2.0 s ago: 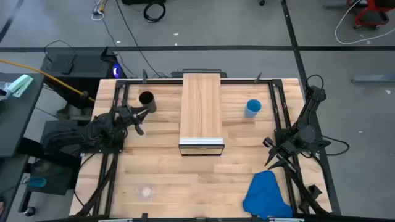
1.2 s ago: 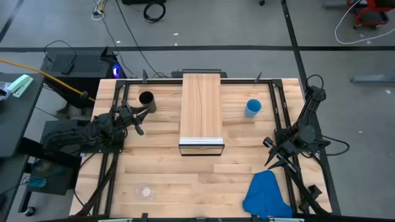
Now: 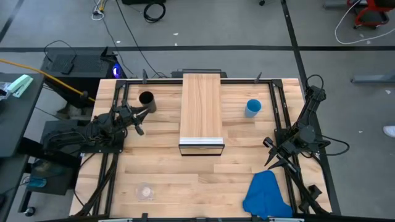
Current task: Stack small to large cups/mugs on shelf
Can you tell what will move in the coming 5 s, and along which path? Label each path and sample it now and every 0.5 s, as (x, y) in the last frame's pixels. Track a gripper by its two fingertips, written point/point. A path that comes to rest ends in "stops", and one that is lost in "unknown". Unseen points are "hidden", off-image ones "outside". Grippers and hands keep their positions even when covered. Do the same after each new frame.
robot's left gripper: (149, 106)/(150, 110) (149, 107)/(150, 110) (149, 107)/(150, 110) (149, 106)/(150, 109) (147, 104)/(147, 106) (141, 98)/(141, 100) (139, 98)/(138, 99) (103, 97)/(100, 99) (116, 95)/(113, 98) (152, 118)/(152, 119) (132, 157)/(133, 158)

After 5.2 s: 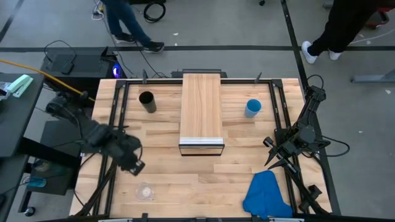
clear plastic cup: (145, 192) (145, 192) (145, 192) (146, 192) (147, 192) (147, 192) (147, 171) (149, 149) (154, 131) (160, 128) (164, 131)
robot's left gripper: (133, 168)/(135, 169) (132, 178)/(134, 180) (134, 181)/(138, 185) (137, 182)/(142, 186) (137, 185)/(141, 187) (141, 185)/(141, 185) (141, 174)/(141, 174) (138, 137)/(138, 137) (145, 123)/(146, 123) (153, 124)/(154, 124) (158, 130)/(158, 130)

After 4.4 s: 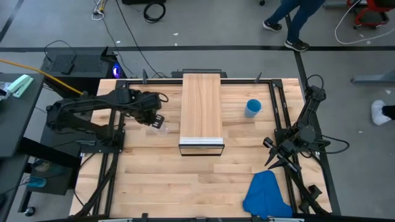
clear plastic cup: (159, 128) (163, 131) (166, 134) (166, 136) (162, 137) (159, 136) (159, 137) stops
robot's left gripper: (152, 123)/(152, 123) (158, 129)/(158, 129) (161, 131)/(161, 131) (159, 132)/(159, 132) (153, 132)/(153, 132) (150, 134)/(151, 134) (152, 133)/(153, 134) (152, 133)/(155, 134) (151, 130)/(156, 131) (154, 125)/(158, 126) (158, 123)/(162, 123)
robot's right gripper: (268, 169)/(265, 166) (268, 169)/(265, 166) (268, 168)/(265, 165) (268, 168)/(265, 165) (268, 168)/(265, 165) (268, 168)/(265, 165) (268, 168)/(265, 165) (268, 168)/(265, 165) (270, 166)/(267, 163) (288, 145)/(284, 142) (308, 112)/(303, 109)

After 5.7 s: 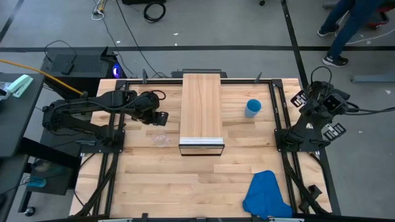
robot's right gripper: (312, 114)/(307, 110) (280, 86)/(280, 85) (281, 76)/(280, 76) (289, 87)/(287, 86) (305, 167)/(301, 165) (260, 168)/(258, 165) (225, 106)/(225, 104) (245, 87)/(246, 87) (259, 96)/(261, 96) (260, 102)/(263, 101) (258, 104)/(262, 102)

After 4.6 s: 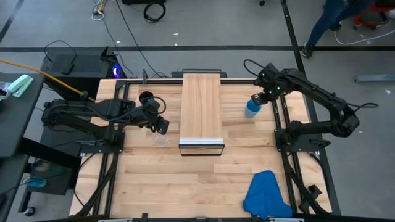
blue plastic cup: (252, 108) (252, 108) (252, 108) (252, 108) (256, 107) (246, 120) (225, 143) (204, 166) (177, 178) (173, 177) (177, 175)
robot's left gripper: (164, 120)/(167, 122) (163, 122)/(167, 124) (163, 122)/(167, 124) (163, 122)/(167, 124) (163, 122)/(167, 124) (163, 122)/(167, 124) (163, 122)/(167, 124) (157, 122)/(160, 124) (143, 119)/(146, 120) (140, 119)/(142, 119) (139, 118)/(141, 118)
robot's right gripper: (259, 103)/(263, 102) (257, 104)/(261, 102) (256, 105)/(260, 103) (257, 104)/(258, 104) (260, 105)/(260, 105) (270, 101)/(270, 101) (258, 103)/(258, 103) (215, 144)/(215, 144) (178, 171)/(178, 171) (170, 160)/(170, 160) (180, 168)/(180, 168)

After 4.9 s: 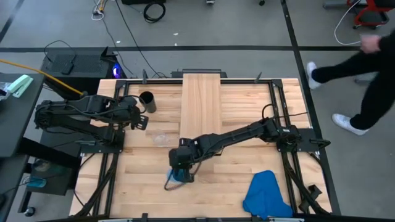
robot's right gripper: (179, 166)/(179, 166) (181, 169)/(181, 169) (181, 172)/(181, 172) (180, 168)/(180, 167) (179, 170)/(179, 168) (179, 171)/(179, 167) (176, 171)/(176, 166) (175, 171)/(175, 166) (174, 169)/(174, 165) (172, 165)/(172, 161) (206, 141)/(207, 138)

